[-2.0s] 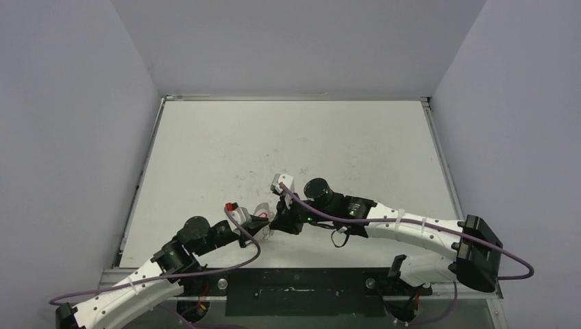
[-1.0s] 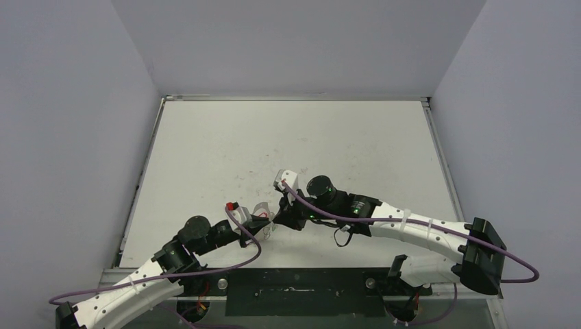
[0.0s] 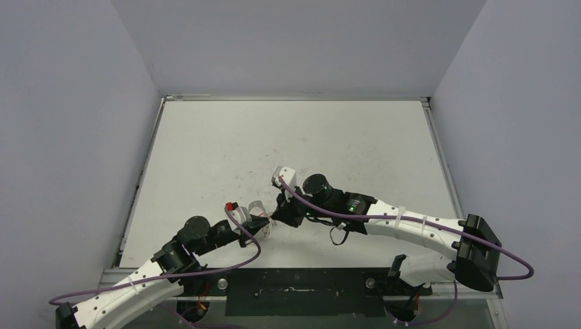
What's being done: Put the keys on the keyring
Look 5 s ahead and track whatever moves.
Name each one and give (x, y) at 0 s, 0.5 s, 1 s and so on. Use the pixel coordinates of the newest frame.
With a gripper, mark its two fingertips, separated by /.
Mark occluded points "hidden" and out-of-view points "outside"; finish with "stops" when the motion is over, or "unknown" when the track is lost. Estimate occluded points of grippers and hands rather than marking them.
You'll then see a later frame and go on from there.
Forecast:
large flat metal keyring: (260, 220) (262, 221) (264, 223) (268, 227) (268, 227) (268, 229) (272, 230) stops
key with green tag: hidden hidden (273, 221) (274, 227) (275, 227) (279, 229) (291, 234) hidden hidden hidden hidden
robot's left gripper: (270, 220)/(270, 220) (270, 220)/(270, 220) (270, 221)/(270, 221) (272, 227)/(272, 227) (272, 228)/(272, 228) (273, 228)/(273, 228) (272, 220)/(275, 229) (281, 223)/(282, 230) (284, 230)/(285, 235) stops
robot's right gripper: (272, 215)/(272, 215) (272, 215)/(275, 209) (278, 223)/(287, 199) (277, 230)/(278, 216) (273, 232)/(272, 224) (272, 228)/(272, 228) (284, 225)/(284, 225) (289, 235)/(289, 235) (286, 233)/(286, 233) stops

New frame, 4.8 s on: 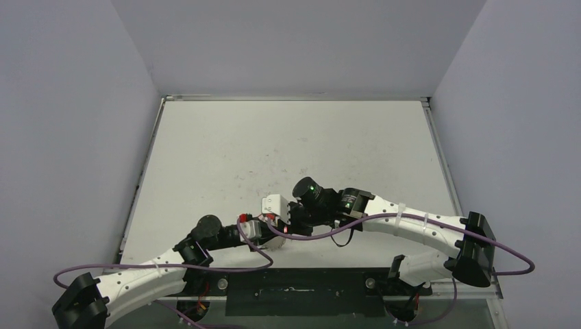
robot's right gripper: (284, 232)/(284, 232) (284, 235)/(285, 220) (286, 236)/(286, 226) (278, 233)/(278, 227) (281, 231)/(281, 229) (281, 232)/(281, 232) (284, 227)/(284, 227) (283, 231)/(283, 231) (284, 232)/(284, 232) (283, 231)/(283, 231) (287, 231)/(289, 217)

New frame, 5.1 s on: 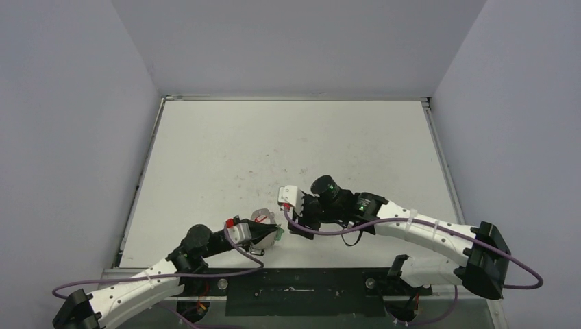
large flat metal keyring: (263, 229) (280, 234) (279, 234) (276, 237) (274, 240) (272, 243) stops
key with black tag: (258, 252) (292, 251) (289, 252) (278, 259) (268, 266) (260, 272) stops
robot's right gripper: (289, 231)/(292, 214) (281, 234)/(281, 225) (277, 229)/(277, 224) (278, 229)/(278, 229) (285, 218)/(285, 218) (294, 235)/(294, 235) (289, 234)/(289, 234) stops

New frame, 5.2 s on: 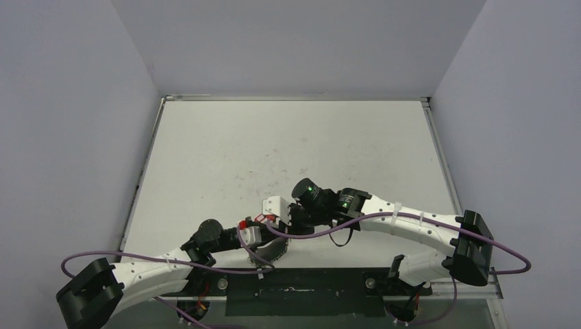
large flat metal keyring: (270, 243) (285, 227) (277, 233) (282, 233) (284, 233) (284, 235) (277, 235) (281, 232) (285, 230) stops
key with black tag: (261, 272) (304, 247) (284, 253) (289, 249) (294, 245) (295, 244) (289, 248) stops
key with black tag: hidden (294, 242) (271, 244) (275, 242) (279, 240) (279, 243) (276, 247) stops
robot's left gripper: (287, 232)/(287, 232) (281, 225)/(281, 225) (281, 226)/(281, 226) (281, 227)/(281, 227) (281, 227)/(281, 227) (281, 227)/(281, 227) (281, 228)/(281, 228) (280, 225)/(281, 228) (277, 224)/(279, 230) (279, 223)/(281, 229) (278, 217)/(279, 226)
robot's right gripper: (287, 232)/(287, 232) (292, 236)/(292, 217) (286, 229)/(286, 217) (282, 224)/(282, 223) (284, 224)/(284, 224) (287, 226)/(288, 213) (281, 227)/(281, 227) (283, 226)/(283, 226) (295, 220)/(295, 220) stops

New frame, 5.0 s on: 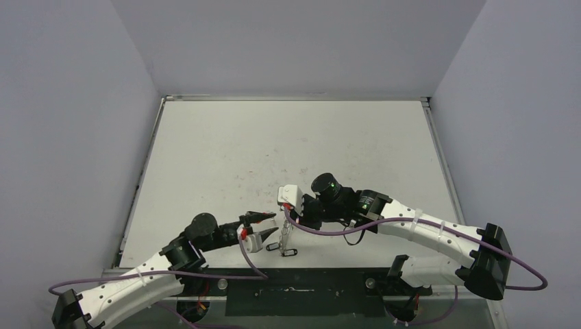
large flat metal keyring: (286, 229) (285, 228) (284, 228) (284, 228) (284, 228) (281, 228) (278, 229) (280, 225) (276, 226) (270, 220) (270, 222)
key with green tag: (288, 221) (286, 220) (284, 219) (284, 219) hidden hidden hidden (279, 224) (276, 224) (273, 218) (273, 219)
key with black tag: (290, 253) (290, 253) (290, 253) (290, 253) (290, 253) (288, 251) (286, 249) (285, 250) (283, 249) (272, 238) (274, 240)
key with black tag: (273, 246) (273, 246) (272, 246) (272, 246) hidden hidden (275, 240) (273, 241) (272, 239) (265, 235) (265, 235)
robot's left gripper: (278, 217)/(279, 226) (279, 211)/(280, 219) (279, 211)/(280, 219) (284, 216)/(284, 223) (287, 219)/(287, 220) (284, 218)/(284, 218) (282, 220)/(282, 220) (281, 218)/(281, 218) (276, 218)/(276, 218) (269, 210)/(269, 210) (268, 211)/(268, 211)
robot's right gripper: (291, 222)/(291, 222) (288, 220)/(288, 220) (287, 220)/(287, 220) (286, 219)/(286, 219) (286, 220)/(286, 220) (284, 218)/(284, 218) (280, 220)/(280, 220) (286, 229)/(289, 213) (283, 222)/(284, 215) (278, 223)/(280, 210) (271, 213)/(272, 207)

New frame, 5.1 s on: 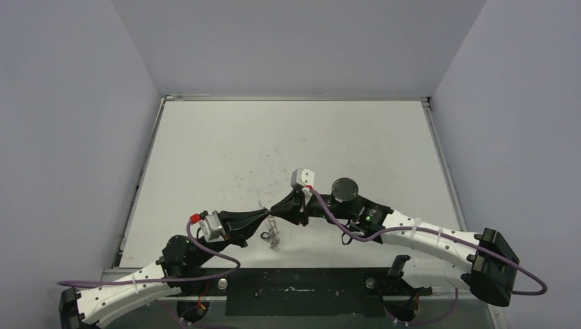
large flat metal keyring: (270, 223) (271, 227) (276, 225) (284, 222) (290, 222) stops
key with green tag: (272, 219) (273, 220) (282, 215) (298, 212) (313, 213) (314, 213) stops
robot's left gripper: (268, 211)/(268, 211) (268, 211)/(268, 211) (283, 207)/(283, 207) (304, 200)/(304, 200) (315, 205)/(315, 205) (310, 199)/(314, 207) (297, 200)/(304, 210) (278, 212)/(285, 221) (262, 228)/(271, 234) (251, 220)/(264, 221) (249, 215)/(262, 213)
robot's right gripper: (270, 211)/(271, 210) (272, 217)/(273, 213) (293, 212)/(307, 186) (308, 215)/(327, 198) (319, 214)/(341, 205) (320, 218)/(337, 213) (318, 216)/(330, 214) (312, 220)/(320, 221) (299, 232)/(308, 228) (282, 245)/(294, 236) (278, 245)/(285, 238)

